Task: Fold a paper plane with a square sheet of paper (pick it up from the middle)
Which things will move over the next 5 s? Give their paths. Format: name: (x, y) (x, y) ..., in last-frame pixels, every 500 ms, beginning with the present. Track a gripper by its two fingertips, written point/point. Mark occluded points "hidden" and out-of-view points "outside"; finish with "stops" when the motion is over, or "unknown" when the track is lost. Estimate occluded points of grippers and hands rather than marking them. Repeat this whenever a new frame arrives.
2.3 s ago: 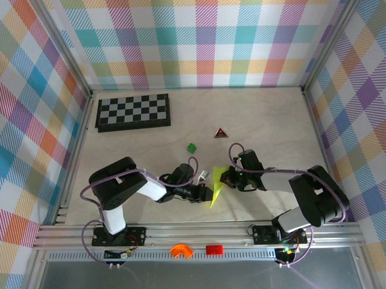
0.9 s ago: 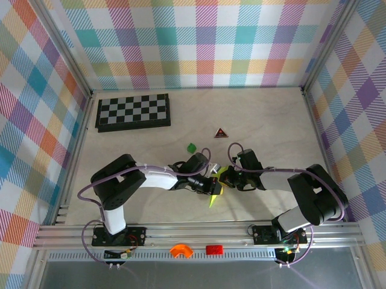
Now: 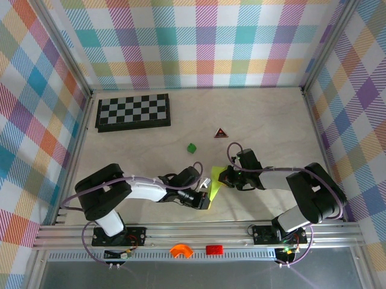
robot's left gripper: (209, 206)/(209, 206) (205, 203)/(205, 203) (217, 199)/(217, 199) (206, 207)/(206, 207) (209, 193)/(209, 193) (217, 191)/(217, 191) (213, 196)/(213, 196) stops
robot's right gripper: (220, 181)/(220, 181) (220, 181)/(220, 181) (220, 181)/(220, 181) (220, 182)/(220, 182) (219, 182)/(220, 182) (220, 182)/(220, 182) (224, 178)/(224, 178) (220, 185)/(220, 185) (226, 178)/(226, 178) (235, 171)/(235, 171) (222, 178)/(222, 178)

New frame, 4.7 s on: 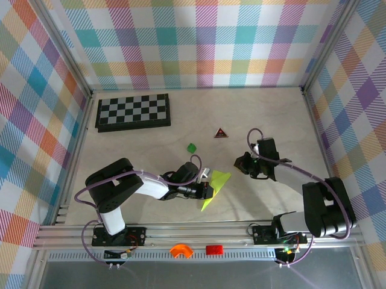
robot's left gripper: (213, 195)/(213, 195) (212, 195)/(212, 195) (220, 188)/(220, 188) (205, 198)/(206, 198) (206, 196)/(208, 196) (201, 202)/(201, 202) (194, 187)/(196, 187) (204, 181)/(207, 180) (205, 181)/(209, 181) (207, 183)/(211, 182) (211, 183)/(213, 183)
robot's right gripper: (235, 165)/(235, 166) (221, 178)/(221, 178) (221, 177)/(221, 177) (222, 177)/(222, 178) (223, 177)/(223, 177) (222, 176)/(223, 177) (228, 169)/(231, 171) (230, 182)/(234, 186) (225, 183)/(229, 186) stops

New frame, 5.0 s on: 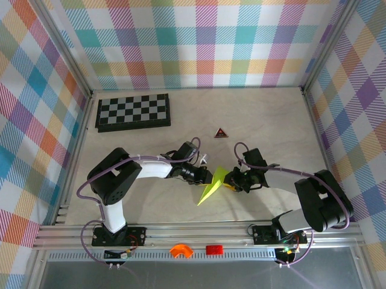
lime green folded paper: (215, 182) (213, 180) (208, 179) (207, 180) (207, 182) stops
robot's left gripper: (211, 183)/(213, 183) (210, 180)/(210, 180) (205, 178)/(205, 178) (203, 180)/(203, 180) (201, 181)/(203, 181) (200, 183)/(207, 185) (200, 185)/(208, 187) (198, 184)/(208, 186) (201, 187)/(209, 188) (203, 190)/(209, 191) (204, 191)/(208, 191)
robot's right gripper: (224, 184)/(227, 186) (226, 178)/(232, 182) (224, 176)/(231, 181) (211, 177)/(219, 181) (213, 182)/(214, 183) stops

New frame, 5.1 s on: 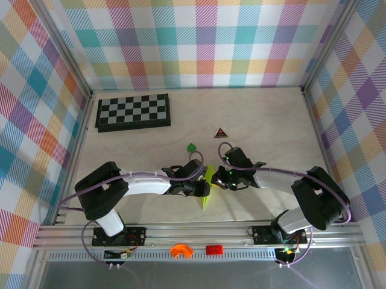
lime green folded paper: (207, 183) (204, 184) (199, 183) (195, 183) (193, 183) (193, 182) (192, 181) (190, 182) stops
robot's left gripper: (204, 191)/(208, 191) (204, 190)/(205, 190) (193, 186)/(194, 186) (191, 188)/(192, 188) (189, 189)/(192, 189) (187, 189)/(194, 190) (185, 190)/(195, 190) (183, 186)/(194, 186) (166, 171)/(184, 170) (109, 152)/(131, 145) (115, 149)/(136, 145)
robot's right gripper: (212, 183)/(213, 183) (212, 181)/(217, 183) (223, 183)/(230, 187) (225, 183)/(232, 188) (225, 183)/(232, 188) (225, 184)/(232, 189) (227, 183)/(234, 188) (228, 182)/(235, 186) (241, 164)/(254, 170) (263, 147)/(280, 148) (258, 142)/(274, 139)

